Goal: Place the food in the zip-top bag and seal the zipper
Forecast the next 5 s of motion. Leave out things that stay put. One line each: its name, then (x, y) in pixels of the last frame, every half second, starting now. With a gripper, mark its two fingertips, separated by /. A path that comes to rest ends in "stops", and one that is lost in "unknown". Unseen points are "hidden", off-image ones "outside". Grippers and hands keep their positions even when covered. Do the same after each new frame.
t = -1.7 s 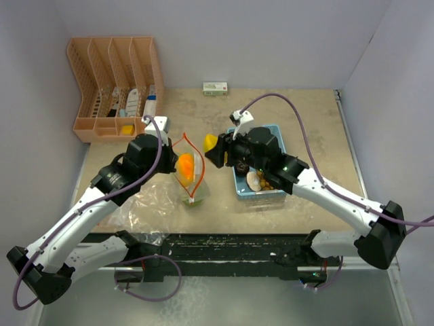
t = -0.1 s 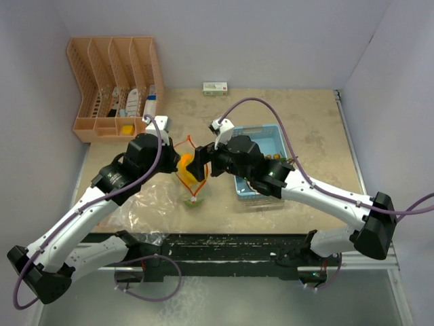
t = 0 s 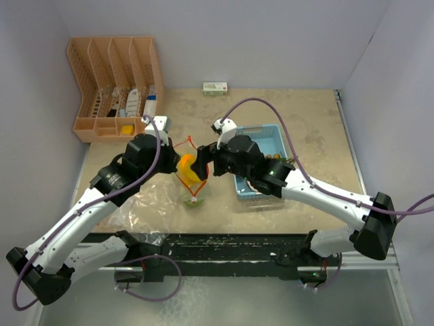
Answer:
yellow starfruit: (191, 173) (194, 173) (197, 174) (203, 180) (208, 184) (206, 179) (205, 178) (205, 178) (187, 175) (187, 182) (197, 202)
zip-top bag with white label: (191, 173) (192, 173) (194, 173) (203, 171) (210, 168) (208, 162) (207, 160) (207, 159) (194, 158) (191, 171) (203, 195)
orange mango: (187, 165) (188, 166) (190, 166) (199, 163) (204, 160) (203, 158) (202, 156) (202, 156) (190, 153) (190, 162) (205, 187)
green cabbage: (193, 195) (193, 195) (195, 195) (209, 190) (221, 185) (219, 181) (218, 180) (218, 180) (191, 185) (181, 200) (182, 217)
round green fruit: hidden hidden (188, 164) (207, 166) (223, 166) (220, 159) (218, 156) (218, 156) (201, 161) (199, 176) (211, 208)
robot's left gripper: (179, 156)/(179, 156) (179, 156)/(179, 156) (180, 157)/(180, 157) (180, 153)/(184, 153) (181, 152)/(199, 164) (188, 172)/(202, 180) (189, 168)/(199, 171) (195, 165)/(198, 165) (185, 153)/(186, 153) (183, 164)/(184, 165) (191, 173)/(191, 174)
robot's right gripper: (192, 165)/(213, 155) (196, 157)/(211, 150) (198, 160)/(208, 155) (215, 146)/(215, 146) (217, 146)/(217, 146) (210, 131)/(210, 131) (209, 130)/(209, 130) (207, 130)/(207, 130) (208, 131)/(208, 131) (217, 143)/(235, 133) (210, 159)/(220, 137)

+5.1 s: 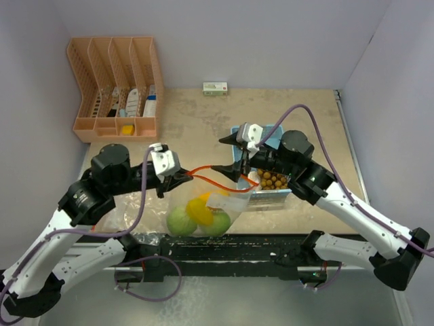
yellow starfruit: (199, 212) (195, 206) (194, 202) (194, 199) (200, 195) (201, 200) (201, 198) (201, 198) (200, 198) (199, 196) (192, 199)
zip-top bag with white label: (209, 204) (207, 200) (206, 198) (206, 195) (211, 192) (213, 195) (212, 193) (213, 194) (212, 194) (212, 194) (201, 192)
orange mango: (213, 198) (212, 196) (211, 194) (213, 190) (217, 186) (218, 189) (217, 188) (217, 189) (216, 188) (215, 186) (196, 187)
green cabbage: (181, 221) (180, 210) (180, 202) (180, 199) (186, 193) (186, 199) (186, 194) (186, 196) (184, 198) (184, 197) (173, 208)
round green fruit: (216, 223) (212, 217) (210, 213) (210, 211) (215, 205) (217, 211) (217, 206) (218, 207) (217, 208) (216, 205) (205, 206)
robot's left gripper: (193, 174)/(193, 175) (188, 175)/(189, 176) (186, 172)/(187, 173) (187, 170)/(188, 171) (175, 167)/(184, 181) (175, 163)/(186, 179) (189, 172)/(189, 173) (186, 174)/(187, 176) (185, 173)/(189, 180) (189, 177)/(189, 177) (187, 178)/(187, 178)
robot's right gripper: (211, 166)/(218, 141) (203, 189)/(202, 164) (196, 184)/(195, 159) (194, 172)/(194, 172) (199, 174)/(199, 174) (200, 179)/(200, 178) (200, 180)/(200, 180) (200, 179)/(200, 179) (199, 177)/(199, 177) (199, 177)/(198, 174) (197, 180)/(195, 167)

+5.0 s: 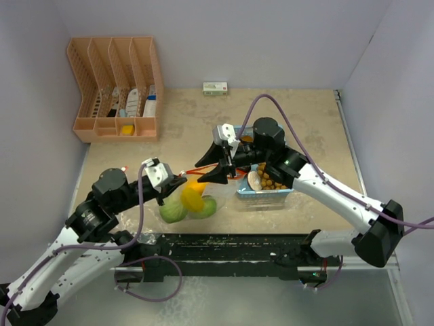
yellow starfruit: (192, 200) (195, 200) (195, 200) (194, 200) (193, 200) (193, 196) (183, 189) (180, 181) (193, 176) (193, 180) (193, 183)
zip-top bag with white label: (200, 192) (202, 194) (202, 194) (201, 194) (199, 192) (199, 190) (190, 183) (188, 176) (200, 175) (203, 178) (203, 179)
orange mango: (195, 187) (203, 185) (204, 185) (202, 185) (198, 184) (197, 182) (189, 174) (188, 168) (208, 165) (208, 168) (208, 170)
green cabbage: (173, 209) (176, 208) (177, 208) (176, 208) (176, 211) (176, 209) (165, 200) (163, 189) (183, 183) stops
round green fruit: (204, 206) (207, 207) (207, 207) (206, 207) (205, 206) (205, 203) (197, 196) (194, 189) (211, 187) stops
robot's left gripper: (187, 178)/(187, 178) (190, 179)/(190, 179) (190, 179)/(190, 179) (188, 178)/(188, 178) (186, 178)/(186, 178) (182, 175)/(182, 175) (165, 163)/(165, 163) (162, 157)/(162, 157) (174, 158)/(177, 162) (209, 153)/(213, 167) (212, 163)/(212, 163)
robot's right gripper: (197, 180)/(195, 166) (186, 178)/(183, 165) (183, 175)/(182, 173) (183, 175)/(183, 174) (185, 172)/(184, 172) (200, 164)/(200, 163) (211, 155)/(211, 155) (215, 153)/(215, 153) (218, 155)/(218, 154) (216, 160)/(216, 159) (216, 161)/(216, 161)

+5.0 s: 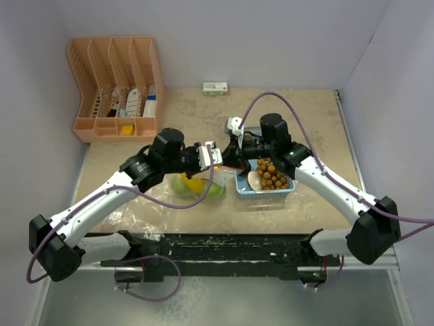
yellow starfruit: (193, 183) (187, 182) (189, 178) (186, 147) hidden (167, 114) stops
zip-top bag with white label: (203, 179) (194, 177) (196, 172) (191, 143) (170, 116) (167, 111) stops
orange mango: (208, 170) (196, 172) (197, 169) (188, 140) hidden (165, 106) stops
green cabbage: (183, 185) (181, 190) (183, 188) (186, 159) (176, 129) stops
round green fruit: (212, 188) (211, 179) (212, 176) (200, 141) (183, 111) stops
crinkled clear zip-top bag: (136, 204) (136, 204) (136, 204) (136, 204) (136, 204) (136, 204) (132, 204) (134, 200) (166, 165) (184, 154) (193, 158)
robot's left gripper: (211, 163)/(211, 163) (197, 155)/(197, 155) (196, 154)/(196, 154) (189, 113)/(189, 113) (165, 94)/(190, 107) (78, 121)/(116, 124) (94, 134)/(129, 141) (99, 135)/(133, 142) (105, 135)/(137, 143) (113, 134)/(143, 137) (130, 137)/(157, 144)
robot's right gripper: (216, 161)/(217, 161) (218, 156)/(218, 156) (221, 154)/(227, 142) (224, 144)/(240, 125) (221, 144)/(236, 126) (165, 190)/(177, 174) (148, 204)/(162, 188) (156, 199)/(157, 197) (189, 172)/(189, 172) (211, 153)/(211, 153) (224, 149)/(224, 149)

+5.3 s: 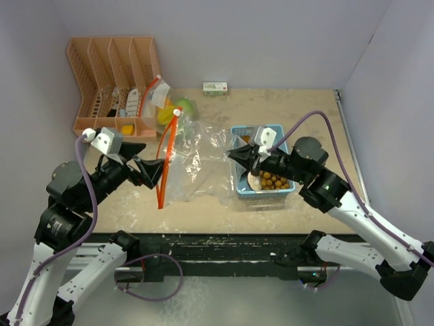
crinkled clear zip-top bag: (198, 162) (198, 164) (177, 152) (175, 147) (178, 144) (178, 144) (174, 145) (164, 148) (165, 149) (169, 149) (169, 149)
robot's left gripper: (147, 143)/(169, 157) (171, 160)/(176, 164) (159, 152)/(159, 152) (166, 148)/(166, 148) (173, 145)/(173, 145) (167, 145)/(167, 145) (150, 150)/(150, 150) (149, 148)/(149, 148) (154, 147)/(154, 147) (165, 148)/(165, 148) (165, 148)/(165, 148)
robot's right gripper: (226, 152)/(226, 152) (228, 154)/(228, 154) (223, 141)/(242, 123) (191, 149)/(208, 135) (173, 152)/(191, 139) (191, 144)/(194, 143) (204, 141)/(210, 139) (173, 160)/(185, 145) (248, 141)/(273, 143) (275, 152)/(297, 162) (283, 152)/(303, 163)

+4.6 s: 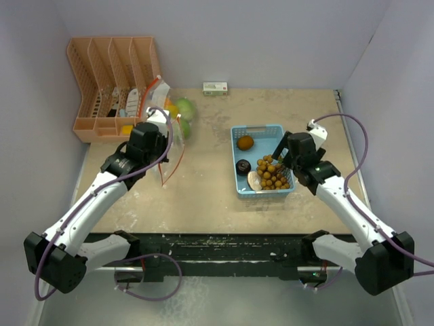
crinkled clear zip-top bag: (170, 149) (169, 149) (169, 149) (169, 149) (169, 149) (171, 150) (174, 150) (177, 149) stops
bunch of longans: (273, 173) (273, 173) (273, 173) (276, 174) (272, 164) (240, 151) (208, 146) (201, 139) (196, 135) (193, 132) (194, 137)
robot's left gripper: (165, 148)/(165, 148) (165, 148)/(165, 148) (165, 148)/(165, 148) (165, 148)/(165, 148) (165, 148)/(165, 148) (168, 148)/(168, 148) (174, 149)/(174, 149) (180, 147)/(180, 147) (184, 144)/(184, 144) (185, 143)/(185, 143) (183, 147)/(183, 147)
robot's right gripper: (279, 151)/(301, 162) (282, 155)/(300, 165) (284, 157)/(294, 162) (289, 159)/(290, 159) (284, 146)/(286, 147) (259, 120)/(260, 120) (223, 127)/(224, 127) (220, 122)/(220, 123) (215, 121)/(215, 121) (212, 113)/(212, 113) (210, 121)/(211, 121)

